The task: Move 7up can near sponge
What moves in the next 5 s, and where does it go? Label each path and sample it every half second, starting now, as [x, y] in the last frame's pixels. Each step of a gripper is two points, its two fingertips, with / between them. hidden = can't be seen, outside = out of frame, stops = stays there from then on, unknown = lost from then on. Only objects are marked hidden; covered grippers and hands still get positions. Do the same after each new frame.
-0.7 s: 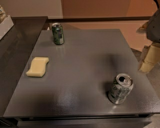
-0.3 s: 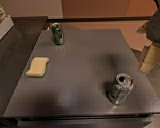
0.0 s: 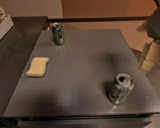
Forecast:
silver 7up can: [120, 89] [120, 89] [120, 89] [120, 89] [120, 89] [120, 89] [120, 89] [120, 88] [120, 87] [113, 80] [101, 73]
robot gripper with tan fingers: [142, 71]/[137, 30] [148, 74]/[140, 32] [151, 85]/[141, 39] [151, 100]/[139, 50] [146, 112]/[134, 59] [137, 114]/[128, 62] [130, 111]/[123, 65] [124, 104]/[119, 69] [119, 95]/[116, 74] [111, 88]/[110, 68] [98, 80]/[99, 61]

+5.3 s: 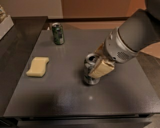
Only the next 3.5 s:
silver 7up can: [92, 69] [80, 64] [69, 60] [62, 59] [57, 59] [54, 61] [54, 61] [54, 62]
robot gripper with tan fingers: [89, 75]/[91, 56] [76, 70]/[80, 52] [64, 65]/[70, 49] [57, 64]/[63, 49] [53, 64]/[59, 49] [50, 67]/[57, 50] [50, 73]/[58, 47] [50, 76]/[59, 45]

